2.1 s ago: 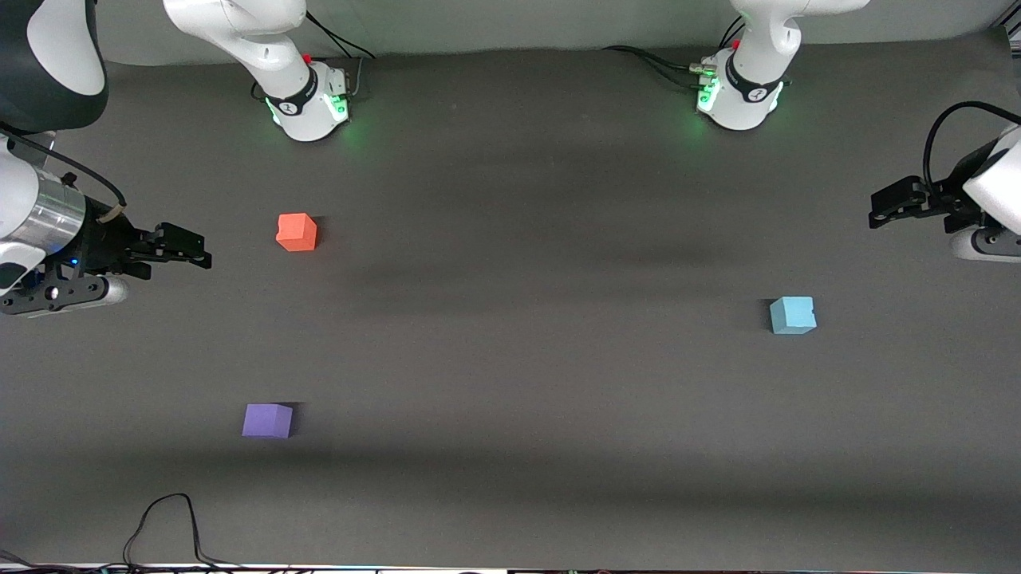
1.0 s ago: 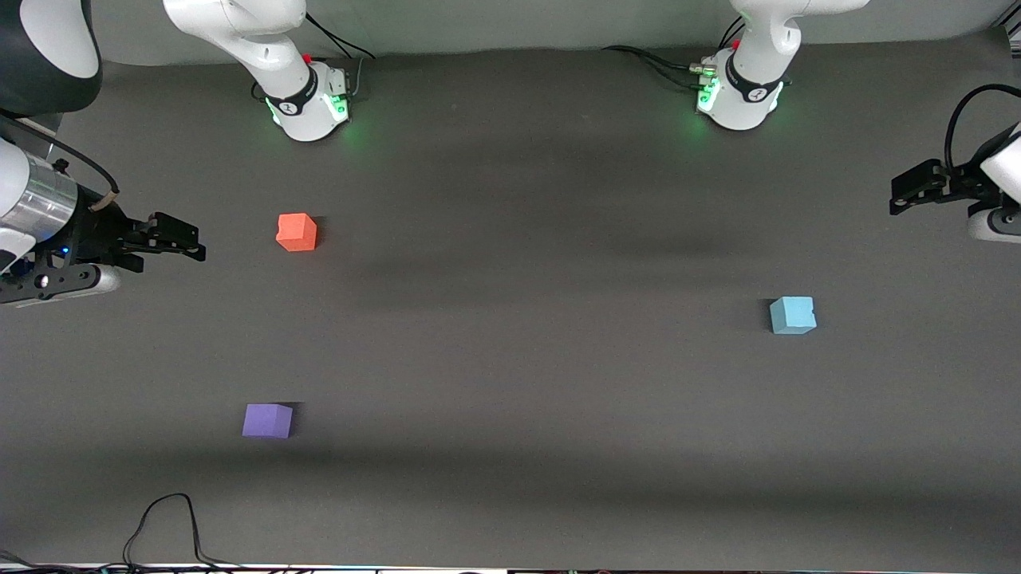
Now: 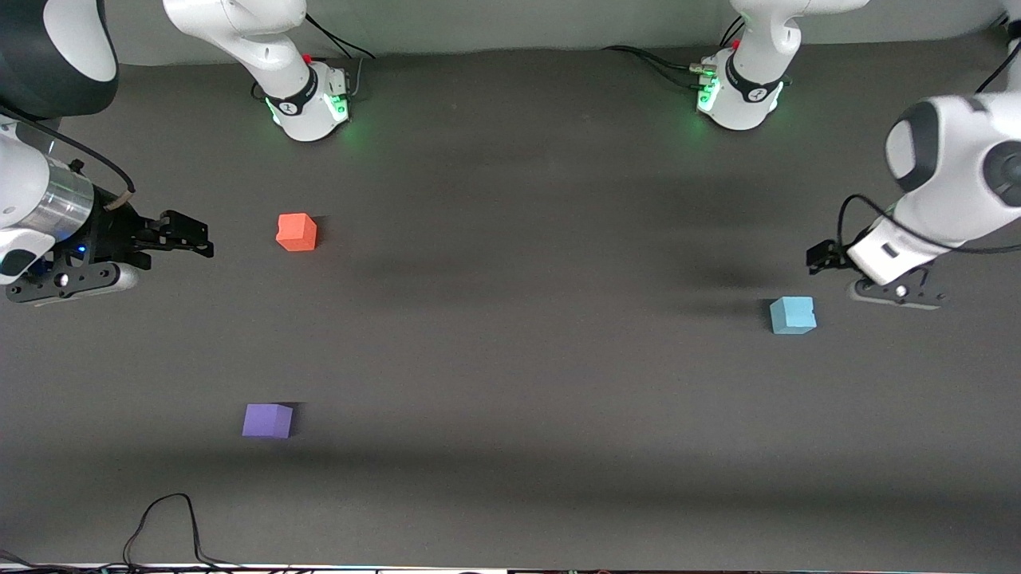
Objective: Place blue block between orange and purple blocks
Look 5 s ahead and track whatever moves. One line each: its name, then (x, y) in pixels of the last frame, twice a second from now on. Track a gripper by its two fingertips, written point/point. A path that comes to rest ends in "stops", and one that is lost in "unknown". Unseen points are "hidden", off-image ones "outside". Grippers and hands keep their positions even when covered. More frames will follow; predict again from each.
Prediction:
light blue block: (793, 314) (793, 314) (793, 315) (799, 317) (794, 309) (652, 282) (533, 262) hidden (479, 274) stops
robot's left gripper: (815, 269)/(867, 276) (785, 303)/(831, 309) (771, 313)/(814, 319) (781, 320)/(807, 323) (790, 311)/(821, 313) (624, 282)/(657, 281) (486, 269)/(513, 267) (464, 275)/(488, 274) (463, 276)/(492, 275) (463, 276)/(507, 272) (613, 295)/(669, 293)
robot's right gripper: (152, 263)/(210, 252) (154, 263)/(211, 252) (156, 264)/(213, 253) (156, 264)/(213, 253) (155, 264)/(212, 253) (154, 264)/(211, 253) (159, 269)/(215, 258) (181, 284)/(235, 274) (190, 284)/(243, 274) (210, 283)/(262, 270) (269, 267)/(321, 253)

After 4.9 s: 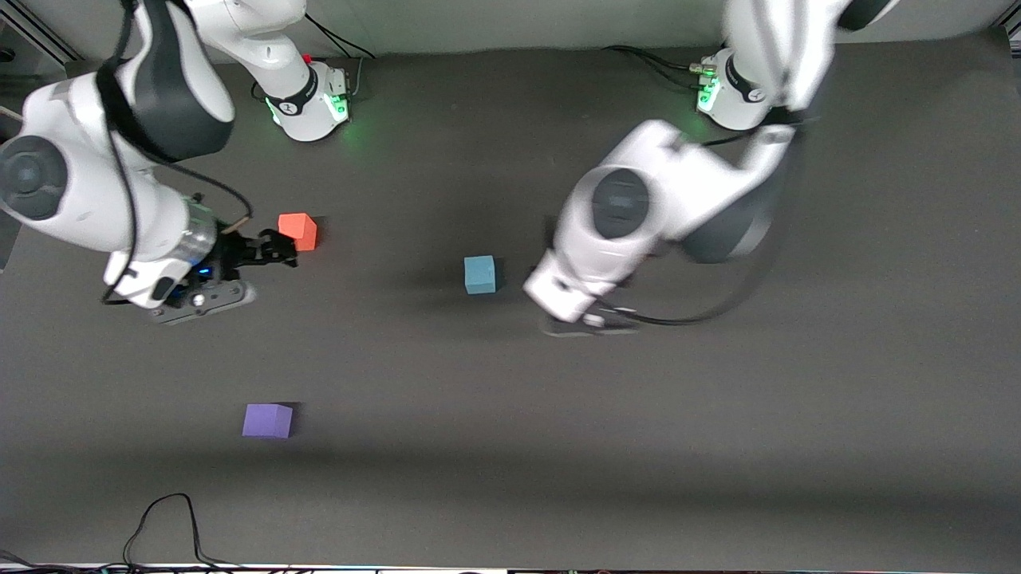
light blue block: (479, 274) (479, 274) (479, 274) (479, 274) (479, 274) (482, 274) (476, 277) (440, 272) (347, 263) (201, 273) (214, 304)
robot's left gripper: (543, 291)/(597, 288) (794, 290)/(852, 289) (899, 248)/(966, 245) (901, 234)/(971, 231) (890, 230)/(962, 228) (884, 228)/(955, 226) stops
robot's right gripper: (239, 277)/(291, 262) (366, 236)/(417, 223) (427, 232)/(473, 226) (456, 239)/(499, 236) (461, 257)/(501, 256) (468, 267)/(499, 266) (469, 272)/(492, 272) (435, 256)/(464, 257) (340, 243)/(373, 242) (181, 261)/(214, 255) (197, 289)/(226, 284)

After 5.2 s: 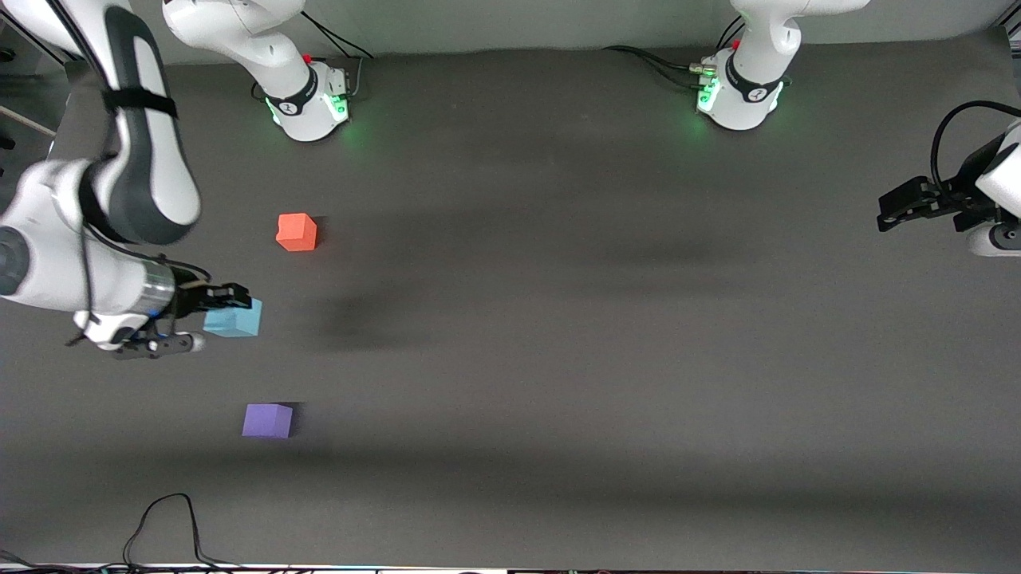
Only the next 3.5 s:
light blue block: (233, 317) (251, 320) (269, 324) (279, 325) stops
robot's right gripper: (221, 306)/(248, 303) (254, 326)/(278, 324) (268, 320)/(290, 320) (268, 317)/(291, 317) (243, 322)/(281, 323) (187, 313)/(231, 309) (166, 299)/(221, 291) (139, 290)/(198, 280)

